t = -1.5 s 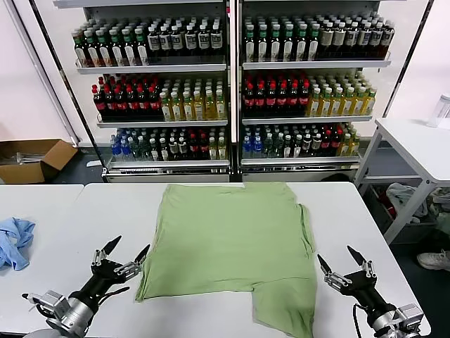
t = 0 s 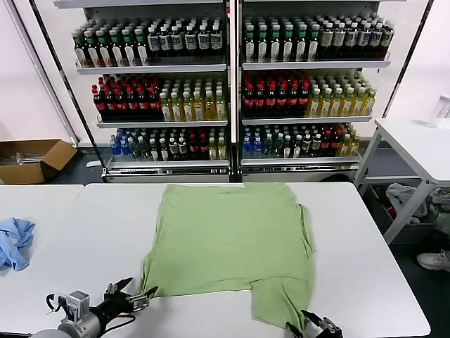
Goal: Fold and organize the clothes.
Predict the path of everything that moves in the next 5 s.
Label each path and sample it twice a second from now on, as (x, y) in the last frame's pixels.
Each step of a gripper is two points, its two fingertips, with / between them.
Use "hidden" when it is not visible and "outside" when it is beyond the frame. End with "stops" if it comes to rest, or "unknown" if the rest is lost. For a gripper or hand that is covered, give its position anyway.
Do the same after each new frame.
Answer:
light green shirt: (232, 246) (232, 247) (232, 247) (232, 248) (233, 239) (233, 230) (234, 225) (234, 225) (234, 225) (234, 226) (232, 232)
robot's left gripper: (132, 280)/(156, 287) (146, 285)/(163, 291) (154, 287)/(158, 288) (152, 286)/(154, 286) (158, 272)/(160, 272) (163, 240)/(164, 240) (160, 223)/(166, 225) (147, 231)/(166, 236) (151, 241)/(171, 247) (157, 244)/(164, 246) (155, 257)/(157, 257)
robot's right gripper: (307, 317)/(294, 326) (301, 322)/(299, 323) (300, 321)/(298, 322) (299, 318)/(297, 319) (298, 269)/(296, 270) (302, 230)/(300, 231) (302, 221)/(295, 222) (323, 231)/(301, 237) (318, 253)/(298, 258) (307, 259)/(303, 260) (309, 267)/(307, 267)

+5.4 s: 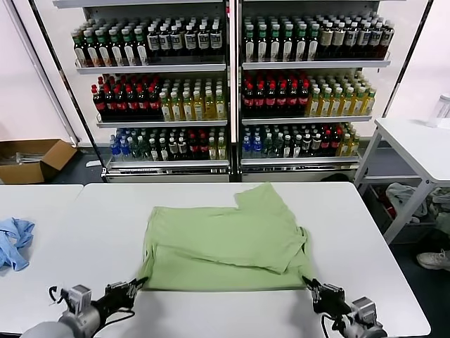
light green shirt: (229, 245) (221, 259) stops
robot's left gripper: (144, 278)/(145, 279) (129, 288)/(132, 289) (117, 273)/(135, 280) (126, 251)/(149, 261) (138, 227)/(158, 235) (142, 210)/(161, 215) (144, 212)/(163, 217) (153, 219)/(163, 222) (160, 221)/(161, 221) (159, 219)/(160, 219) (160, 217)/(161, 217)
robot's right gripper: (307, 282)/(305, 282) (309, 291)/(301, 295) (330, 265)/(307, 275) (334, 223)/(311, 232) (307, 196)/(288, 204) (290, 188)/(272, 195) (278, 191)/(261, 199) (267, 197)/(260, 200) (264, 198)/(263, 199) stops

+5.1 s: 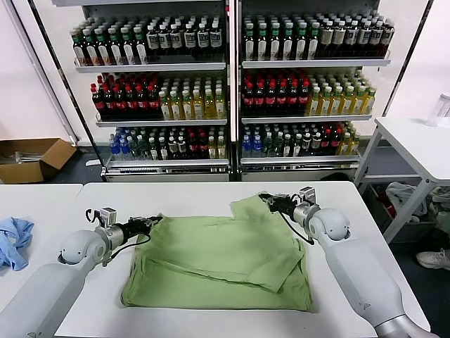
light green shirt: (221, 259) (221, 259) (221, 258) (220, 258) (219, 260) (219, 268) (219, 274) (219, 276) (220, 276) (221, 276) (217, 276)
robot's left gripper: (160, 217)/(161, 217) (160, 216)/(161, 217) (159, 215)/(160, 215) (157, 214)/(159, 214) (150, 216)/(151, 217) (146, 234)/(147, 234) (143, 255)/(148, 258) (127, 252)/(147, 257) (120, 270)/(148, 268) (132, 279)/(148, 277) (138, 276)/(140, 276)
robot's right gripper: (265, 195)/(262, 196) (272, 193)/(258, 198) (266, 196)/(257, 200) (261, 195)/(260, 195) (266, 203)/(265, 203) (279, 231)/(278, 231) (295, 254)/(288, 256) (343, 238)/(320, 244) (375, 233)/(345, 237) (377, 229)/(346, 234) (373, 228)/(343, 233)

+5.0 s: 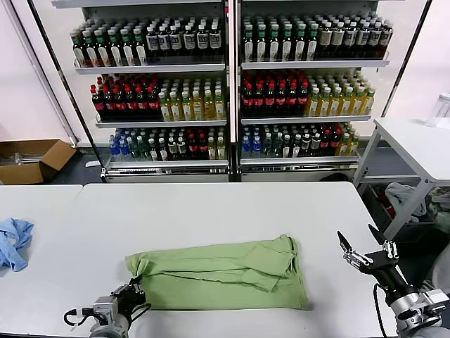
light green shirt: (217, 276) (166, 269) (156, 265) (178, 267) (183, 271) (185, 272) (186, 272) (187, 272) (185, 272) (177, 267) (168, 263)
robot's left gripper: (138, 276)/(140, 276) (89, 244)/(91, 245) (88, 219)/(89, 219) (159, 236)/(161, 237) (203, 252)/(205, 253) (214, 251)/(225, 258) (202, 246)/(227, 258) (154, 240)/(178, 246) (144, 247)/(167, 250) (152, 259)/(173, 264) (158, 261)/(166, 263)
robot's right gripper: (373, 228)/(343, 233) (368, 226)/(339, 231) (363, 228)/(334, 233) (360, 231)/(331, 236) (360, 232)/(331, 237) (353, 233)/(325, 239) (352, 233)/(324, 239) (349, 233)/(320, 239) (348, 233)/(320, 239) (352, 232)/(323, 238) (352, 228)/(323, 235)

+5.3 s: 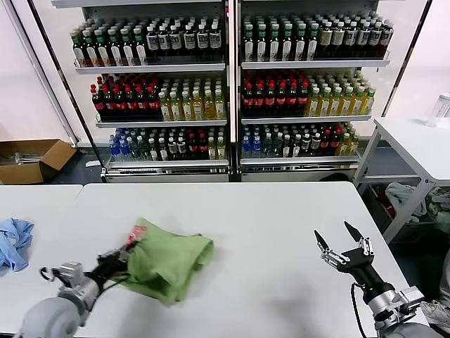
light green shirt: (163, 261) (154, 252) (145, 243) (144, 236) (181, 238) (210, 239) (210, 239) (210, 239) (219, 241) (235, 244) (239, 245)
robot's left gripper: (140, 245)/(142, 245) (60, 218)/(62, 218) (76, 203)/(78, 204) (162, 209)/(164, 209) (216, 219)/(227, 221) (212, 207)/(236, 209) (175, 203)/(200, 204) (159, 201)/(185, 202) (151, 206)/(177, 207) (160, 235)/(186, 238) (178, 270)/(204, 276)
robot's right gripper: (348, 225)/(320, 232) (341, 227)/(313, 235) (342, 227)/(314, 235) (341, 230)/(312, 238) (331, 230)/(303, 240) (311, 235)/(286, 244) (278, 241)/(256, 249) (250, 244)/(240, 248) (252, 244)/(251, 245) (282, 242)/(280, 243) (297, 243)/(283, 250)

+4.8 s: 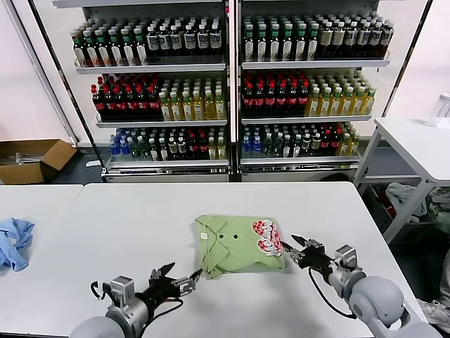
robot's left gripper: (171, 260)/(197, 265) (185, 272)/(210, 280) (188, 260)/(211, 268) (192, 259)/(215, 267) (203, 261)/(222, 268) (208, 266)/(214, 268) (204, 265)/(206, 265) (200, 264)/(201, 264) (201, 265)/(205, 267) (196, 254)/(214, 263) (189, 245)/(213, 257)
robot's right gripper: (294, 237)/(285, 242) (301, 254)/(279, 266) (293, 260)/(278, 267) (285, 264)/(283, 265) (283, 264)/(282, 265) (284, 263)/(282, 264) (285, 265)/(284, 266) (287, 266)/(285, 267) (286, 264)/(278, 269) (287, 248)/(266, 258) (262, 231)/(241, 242)

